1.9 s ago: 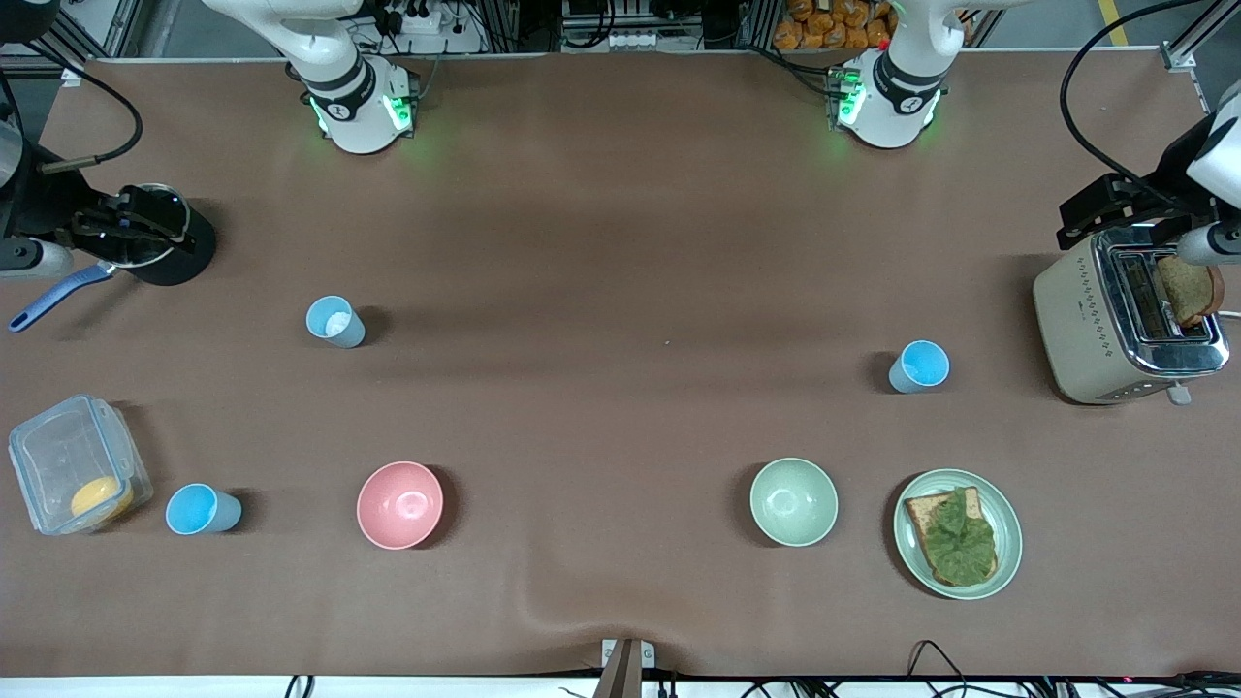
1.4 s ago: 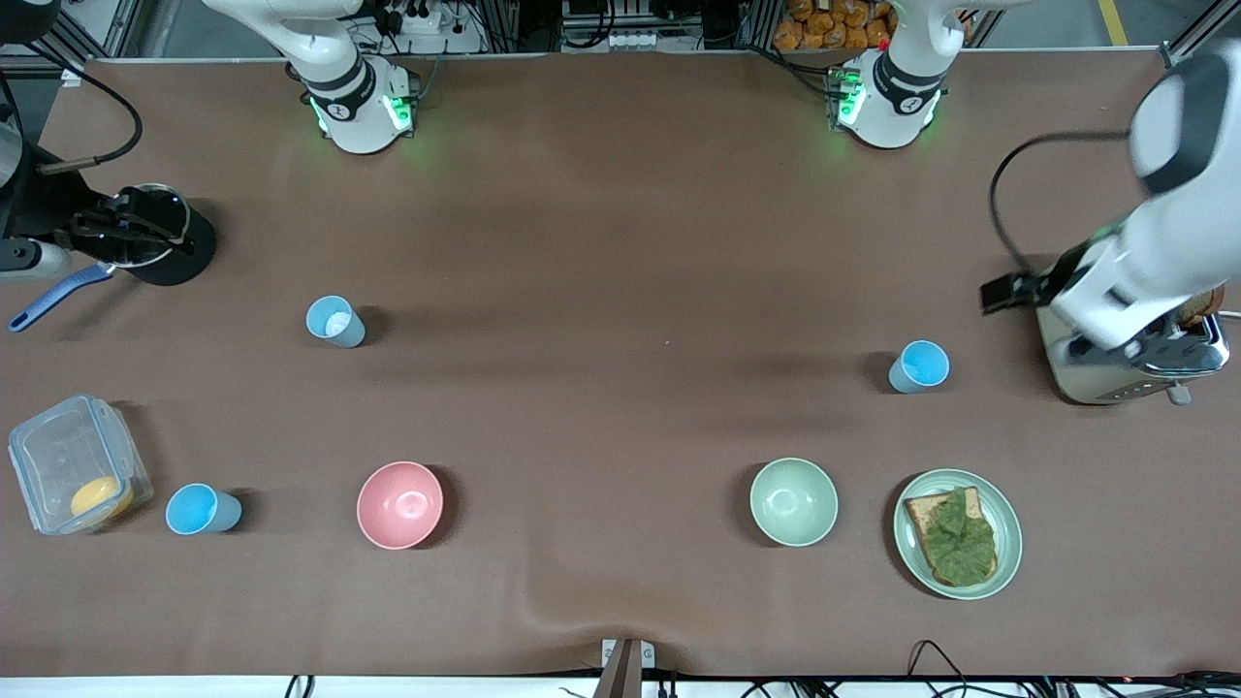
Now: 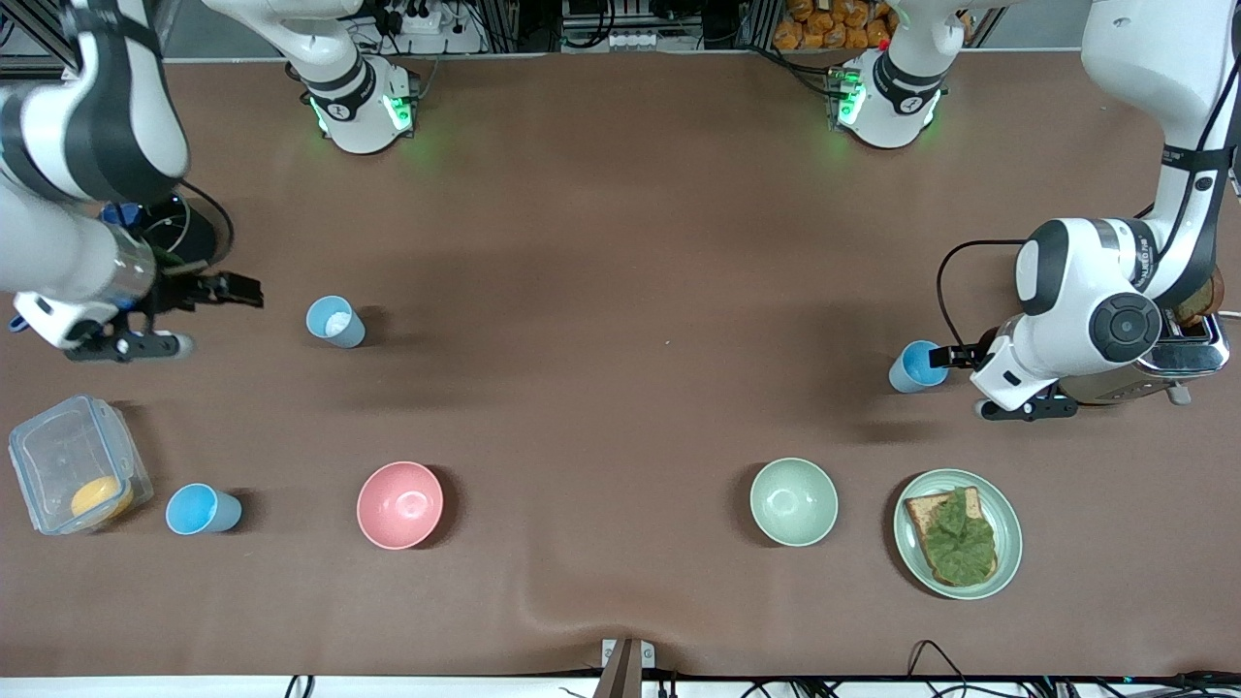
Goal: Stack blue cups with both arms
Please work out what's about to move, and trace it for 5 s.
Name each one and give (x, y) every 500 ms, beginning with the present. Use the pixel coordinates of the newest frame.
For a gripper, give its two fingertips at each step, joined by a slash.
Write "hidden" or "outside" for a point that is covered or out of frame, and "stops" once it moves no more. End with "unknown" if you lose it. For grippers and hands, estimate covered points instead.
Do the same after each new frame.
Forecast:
pale blue cup: (335, 322) (335, 322) (335, 322) (336, 322) (340, 320) (343, 319) (361, 317) (445, 309) (553, 299) (610, 303) (634, 308)
bright blue cup: (919, 366) (919, 366) (919, 366) (919, 367) (920, 369) (921, 371) (912, 370) (908, 371) (904, 374) (900, 368) (867, 354)
robot's left gripper: (939, 363)/(994, 360) (934, 364)/(988, 361) (931, 370)/(984, 366) (928, 372)/(980, 367) (937, 372)/(959, 370) (940, 372)/(943, 372) (935, 371)/(938, 371) (922, 370)/(924, 369) (926, 370)/(928, 370) (928, 368)/(930, 368) (885, 350)/(888, 349)
robot's right gripper: (195, 304)/(258, 300) (245, 324)/(300, 323) (258, 315)/(308, 316) (268, 312)/(316, 314) (287, 313)/(318, 314) (322, 314)/(324, 314) (331, 311)/(333, 311) (419, 312)/(421, 312) (532, 290)/(534, 291) (609, 289)/(610, 289) (617, 298)/(623, 301)

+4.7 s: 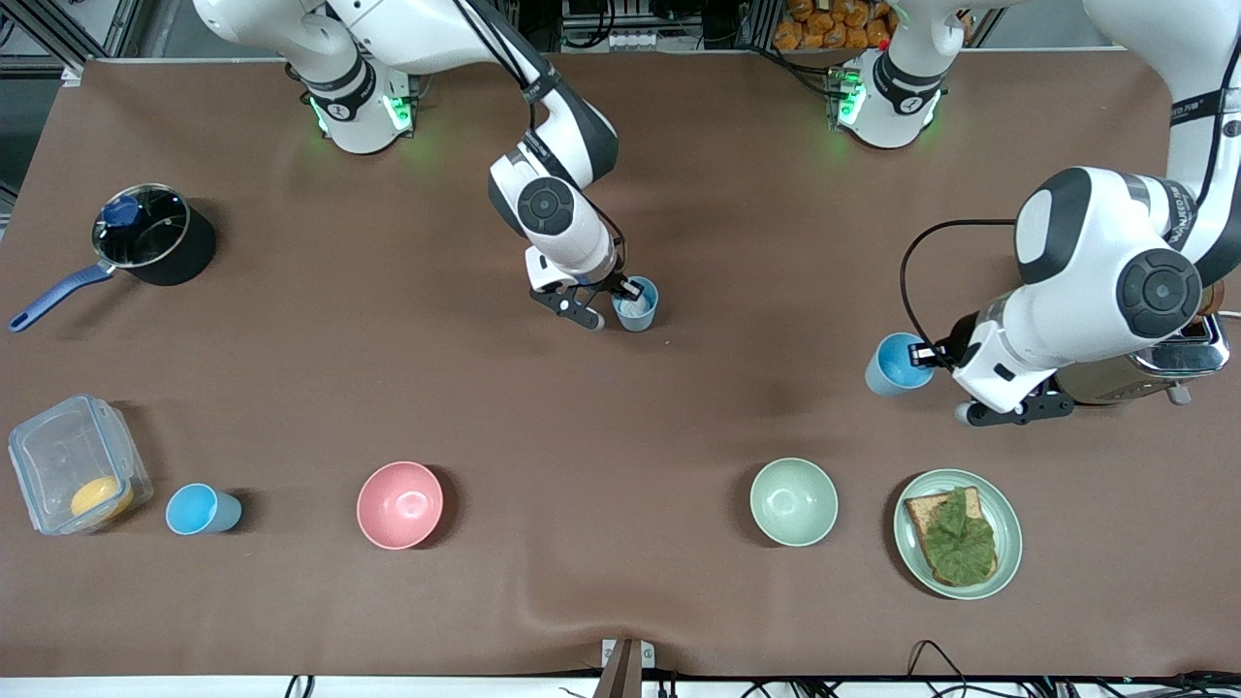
bright blue cup: (898, 364) (846, 346) (811, 333) (738, 309) (688, 286) (640, 280) (632, 295) stops
robot's left gripper: (921, 363)/(923, 362) (869, 343)/(872, 342) (832, 328)/(834, 328) (758, 303)/(761, 303) (713, 281)/(716, 280) (654, 272)/(656, 271) (652, 289)/(654, 288) (652, 294)/(662, 291) (652, 321)/(700, 305) (741, 345)/(801, 324) (875, 345)/(944, 328)
robot's right gripper: (618, 293)/(620, 294) (606, 297)/(626, 309) (533, 302)/(575, 324) (378, 318)/(437, 330) (204, 264)/(267, 265) (153, 282)/(217, 284) (114, 294)/(184, 297) (105, 289)/(177, 291) (107, 293)/(179, 294) (112, 290)/(184, 291) (118, 292)/(189, 293)

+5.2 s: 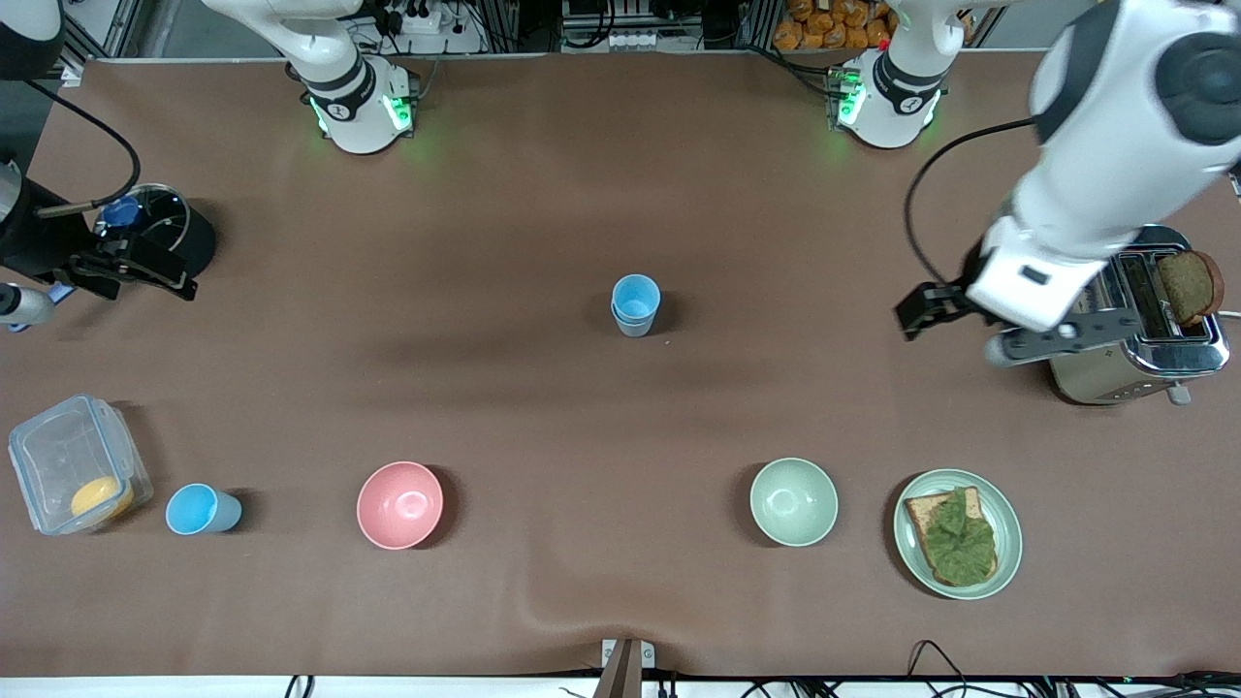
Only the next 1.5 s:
robot's left gripper: (911, 335)/(983, 320) (968, 319)/(1043, 307) (1014, 294)/(1094, 288) (1013, 291)/(1093, 288)

